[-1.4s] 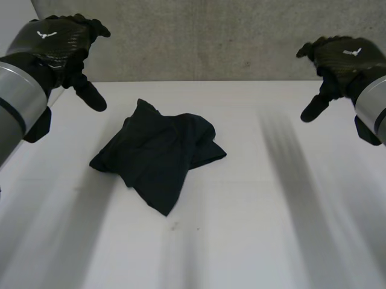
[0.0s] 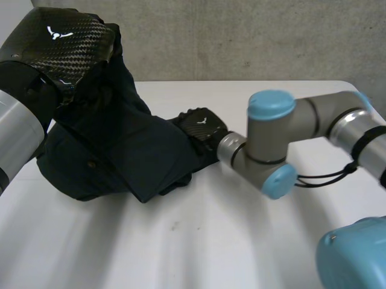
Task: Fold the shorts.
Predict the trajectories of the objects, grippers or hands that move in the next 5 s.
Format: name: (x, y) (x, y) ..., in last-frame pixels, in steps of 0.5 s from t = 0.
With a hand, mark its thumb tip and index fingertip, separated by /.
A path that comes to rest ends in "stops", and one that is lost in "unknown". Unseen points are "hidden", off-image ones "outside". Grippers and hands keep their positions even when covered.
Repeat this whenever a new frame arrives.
dark shorts: (118, 137) (109, 152) (100, 167) (104, 172) (110, 170) (148, 100) (168, 110) (182, 151) (192, 163) stops
left robot hand: (109, 65)/(117, 43) (112, 61)/(121, 39) (116, 57)/(124, 35) (118, 64)/(128, 40) (114, 62)/(125, 37) outside (92, 69)/(91, 36) (123, 72)/(126, 26) (143, 102)/(151, 31) (145, 258)/(154, 203) (143, 231)/(150, 214)
right robot hand: (189, 155)/(171, 126) (159, 200)/(139, 155) (130, 245)/(108, 184) (202, 188)/(181, 135) (213, 147)/(199, 117) outside (257, 75)/(247, 48) (253, 85)/(241, 46) (261, 120)/(245, 74) (273, 207)/(249, 164) (267, 173)/(258, 160)

